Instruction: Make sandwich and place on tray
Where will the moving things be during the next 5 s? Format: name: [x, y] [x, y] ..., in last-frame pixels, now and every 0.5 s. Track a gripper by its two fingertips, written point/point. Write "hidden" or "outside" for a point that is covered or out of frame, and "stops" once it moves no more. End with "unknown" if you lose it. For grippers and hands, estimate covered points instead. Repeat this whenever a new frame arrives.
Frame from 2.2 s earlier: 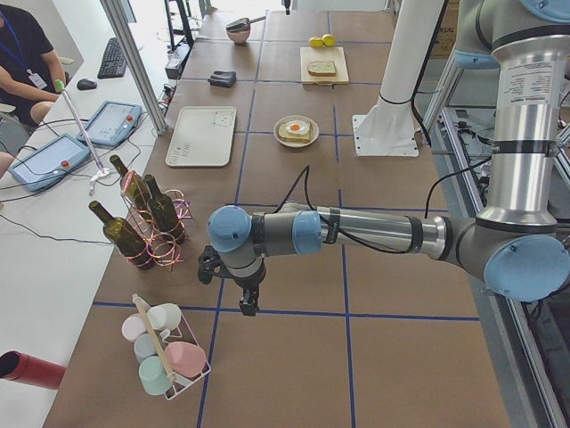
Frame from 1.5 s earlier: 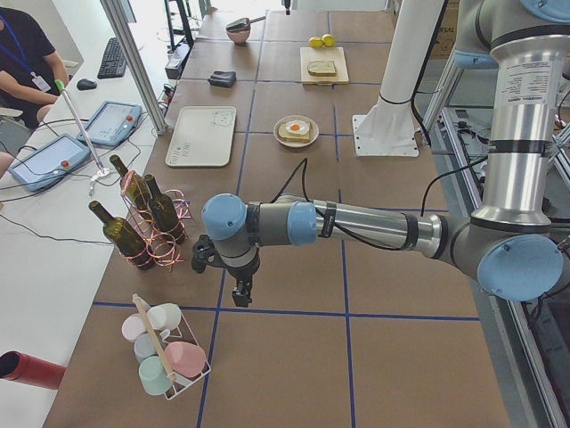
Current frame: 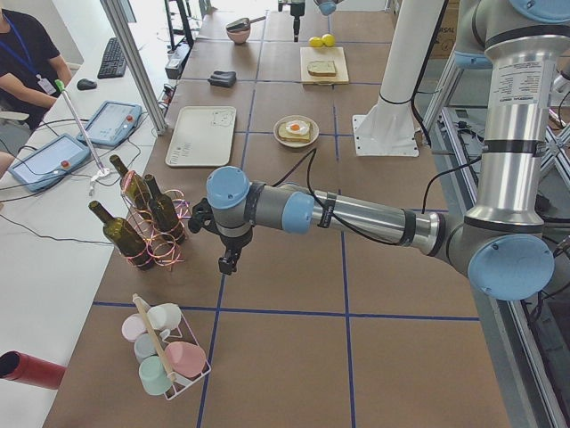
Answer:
plain bread slice: [322, 68] [322, 68] [322, 68] [322, 68] [322, 68] [322, 68] [321, 67] [307, 81] [294, 94] [294, 106] [294, 118]
robot's left gripper: [233, 269]/[247, 241] [233, 268]/[247, 240] [234, 268]/[249, 240] [235, 266]/[250, 238] [235, 265]/[250, 238] [235, 265]/[250, 237] [234, 262]/[249, 235] [234, 260]/[250, 233] stops
robot's right gripper: [297, 42]/[298, 37] [308, 54]/[309, 49] [317, 62]/[317, 57] [321, 66]/[321, 62] [323, 65]/[323, 63] [323, 63]/[323, 63] [323, 60]/[323, 60] [316, 65]/[315, 65] [295, 88]/[295, 88] [294, 112]/[294, 112] [295, 119]/[295, 119]

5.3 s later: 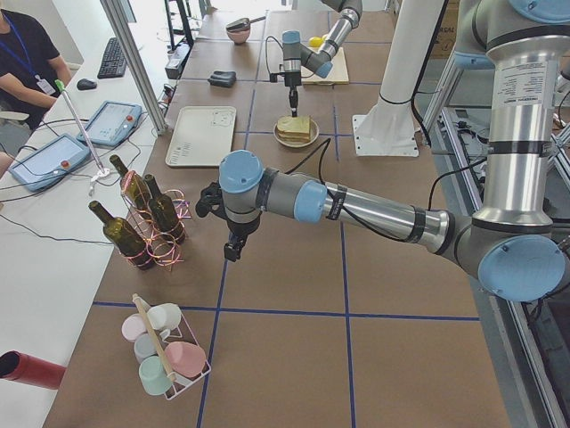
plain bread slice: [294, 126] [294, 126] [294, 126] [294, 126] [294, 126] [294, 126] [294, 126] [294, 126] [294, 126] [294, 126] [281, 115]
round cream plate: [296, 131] [296, 131] [296, 131] [296, 131] [296, 131] [296, 131] [296, 131] [296, 131] [296, 131] [295, 131] [282, 120]
bread slice with fried egg: [295, 131] [295, 131] [295, 131] [295, 131] [295, 131] [295, 131] [295, 131] [295, 131] [295, 131] [295, 131] [281, 119]
robot's left gripper: [237, 256]/[252, 229] [237, 249]/[249, 222] [247, 221]/[255, 195] [271, 174]/[273, 152] [285, 156]/[286, 136] [292, 153]/[293, 138] [295, 153]/[296, 140] [294, 151]/[295, 141] [294, 148]/[295, 146] [294, 145]/[294, 144] [286, 134]/[286, 133]
robot's right gripper: [296, 119]/[296, 119] [295, 118]/[296, 117] [293, 92]/[297, 92] [287, 57]/[292, 57] [290, 43]/[294, 41] [292, 37]/[293, 32] stops

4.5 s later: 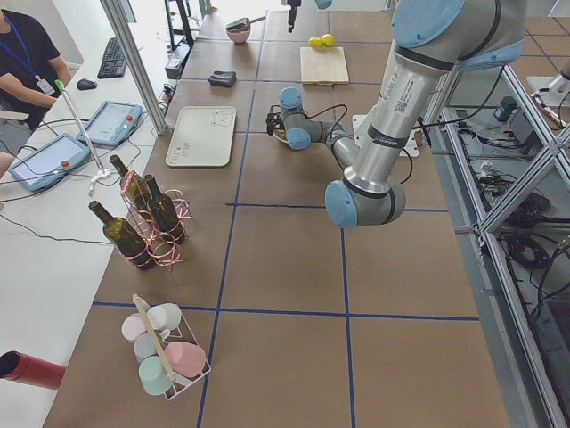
plain bread slice: [294, 126] [281, 115] [252, 114] [228, 115] [218, 120] [208, 124] stops
round cream plate: [296, 131] [283, 120] [254, 119] [230, 120] [219, 124] [210, 128] stops
bread slice with fried egg: [295, 131] [282, 120] [253, 119] [229, 120] [218, 124] [209, 128] stops
robot's left gripper: [294, 145]/[294, 144] [286, 134]/[286, 133] [260, 128]/[259, 127] [238, 134]/[238, 133] [226, 139]/[226, 139] [224, 141]/[224, 140] [224, 143]/[221, 138] [225, 150]/[219, 136] [236, 169]/[236, 150] [235, 213]/[244, 192] [242, 269]/[255, 244]
robot's right gripper: [292, 33]/[294, 30] [292, 33]/[294, 29] [292, 32]/[294, 29] [292, 32]/[294, 29] [292, 32]/[293, 29] [292, 32]/[293, 28] [291, 30]/[293, 27] [291, 30]/[293, 26] [293, 29]/[295, 25] [295, 21]/[294, 14] [300, 11]/[297, 3]

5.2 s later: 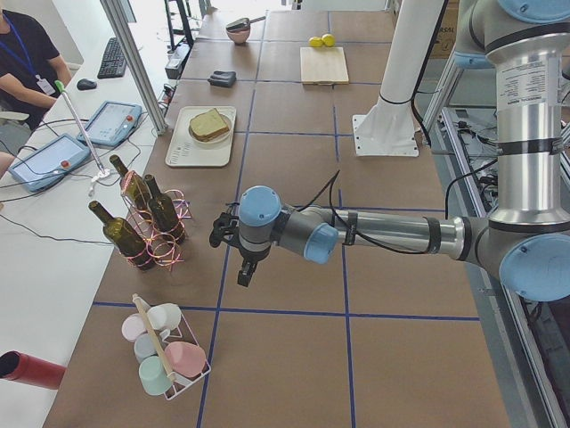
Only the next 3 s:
robot's left gripper: [246, 280]/[258, 252] [256, 291]/[265, 260] [262, 292]/[269, 260] [264, 288]/[272, 258] [271, 300]/[278, 269] [273, 304]/[281, 272] [272, 307]/[280, 274]

